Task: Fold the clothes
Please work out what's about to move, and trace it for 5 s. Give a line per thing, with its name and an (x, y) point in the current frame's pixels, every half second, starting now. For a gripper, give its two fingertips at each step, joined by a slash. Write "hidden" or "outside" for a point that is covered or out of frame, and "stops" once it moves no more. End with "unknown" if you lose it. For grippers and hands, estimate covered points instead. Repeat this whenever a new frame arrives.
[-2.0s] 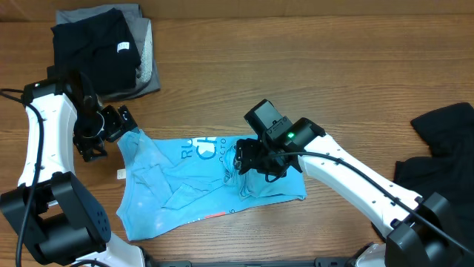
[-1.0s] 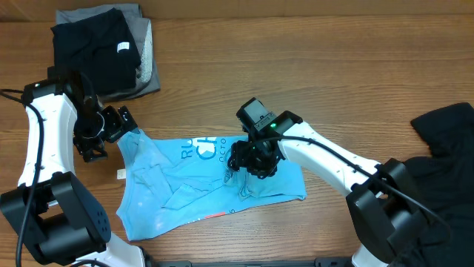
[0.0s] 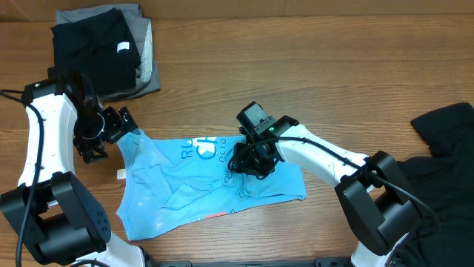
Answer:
robot's left gripper: (109, 155)/(139, 133) (109, 155)/(139, 133) (109, 155)/(139, 133) (109, 156)/(139, 133) (109, 155)/(139, 133) (111, 153)/(141, 133) (120, 161)/(148, 143) (119, 186)/(142, 165) (107, 174)/(131, 154) (119, 187)/(142, 168) (131, 177)/(152, 161)
robot's right gripper: (232, 171)/(244, 172) (219, 169)/(229, 171) (234, 166)/(247, 169) (225, 190)/(237, 193) (213, 176)/(240, 179) (250, 150)/(285, 156) (262, 146)/(297, 152) (264, 147)/(299, 152) stops

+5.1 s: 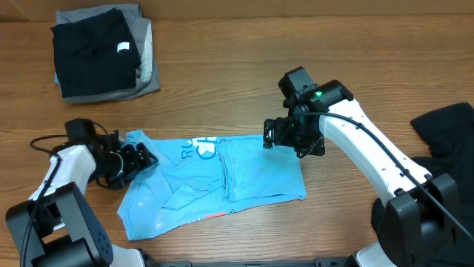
blue printed t-shirt: (203, 179) (206, 179) (203, 174) (205, 170) (225, 172) (230, 172) (232, 171) (234, 169) stops
robot's left gripper: (137, 176)/(158, 161) (148, 172)/(148, 172) (121, 156)/(122, 156) (174, 138)/(174, 138) (233, 142)/(233, 142) (240, 137)/(241, 137) (263, 152)/(268, 152) (262, 142)/(298, 150) (188, 130)/(224, 127) (208, 155)/(239, 155) (197, 149)/(228, 150)
robot's right gripper: (266, 147)/(301, 151) (266, 147)/(302, 152) (263, 144)/(298, 148) (247, 167)/(279, 171) (245, 175)/(276, 181) (294, 133)/(324, 148) (328, 122)/(355, 141) (325, 120)/(352, 139) stops

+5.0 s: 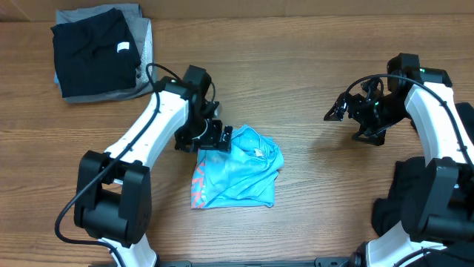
robot's left gripper: (197, 149)/(228, 150) (211, 155)/(239, 157) (232, 158)/(232, 158) (268, 189)/(270, 190) (266, 185)/(296, 200) (202, 127)/(240, 127) (159, 153)/(194, 142) (159, 158)/(194, 148) stops
robot's right gripper: (325, 119)/(352, 137) (325, 119)/(352, 137) (325, 118)/(352, 136) (325, 117)/(352, 134) (325, 117)/(352, 134) (312, 119)/(339, 134) (266, 140)/(286, 139) (254, 144)/(271, 141) (252, 152)/(266, 150) (256, 149)/(265, 147) (269, 146)/(269, 146)

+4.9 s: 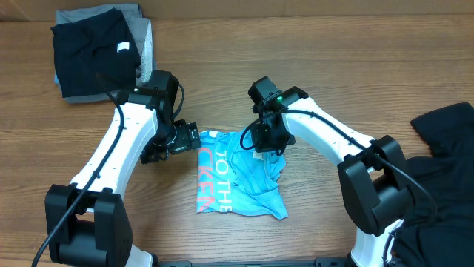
blue printed t-shirt: (239, 173) (246, 170) (251, 167) stops
robot's right gripper: (265, 148)/(266, 148) (292, 135)/(292, 135) (292, 133)/(321, 134) (267, 114)/(295, 117) (255, 129)/(276, 132) (255, 126)/(272, 129) (273, 130)/(280, 131) (294, 121)/(295, 121) (280, 122)/(298, 127) (272, 122)/(292, 127) (275, 123)/(283, 125)

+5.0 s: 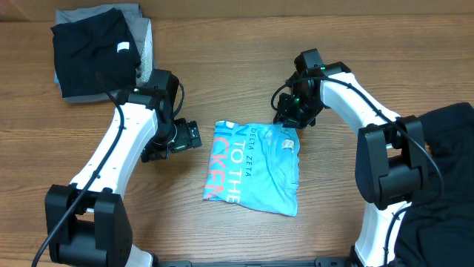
blue printed t-shirt: (254, 165) (254, 165) (257, 165) (257, 165) (257, 165) (262, 167) (276, 169) (246, 131) (212, 97) (187, 71) (160, 60)
robot's left gripper: (160, 157)/(195, 146) (160, 157)/(195, 146) (160, 155)/(195, 144) (169, 148)/(203, 141) (198, 157)/(226, 151) (226, 160)/(248, 152) (242, 163)/(243, 163) (217, 125)/(217, 125) (178, 90)/(179, 90) (159, 58)/(160, 58) (133, 48)/(134, 48)
robot's right gripper: (275, 123)/(283, 125) (286, 124)/(287, 124) (299, 129)/(326, 135) (303, 113)/(338, 121) (320, 86)/(353, 101) (336, 83)/(368, 101) (336, 87)/(367, 105) (334, 102)/(366, 119) (334, 106)/(365, 123) stops

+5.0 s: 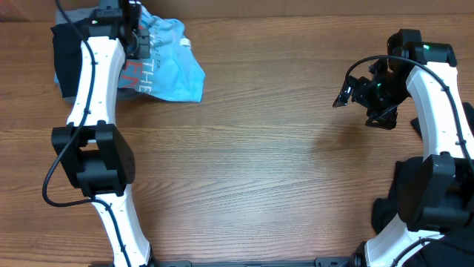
blue printed t-shirt: (160, 60) (147, 52) (139, 45) (131, 39) (119, 36) (108, 40) (89, 52) stops
robot's left gripper: (133, 48)/(134, 48) (120, 37)/(121, 37) (115, 25)/(116, 25) (101, 23)/(102, 23) (93, 15)/(95, 14) (68, 34)/(69, 34) (33, 55)/(49, 49) (37, 57)/(70, 40) (86, 41)/(86, 40) (103, 54)/(103, 54) (100, 56)/(107, 53)

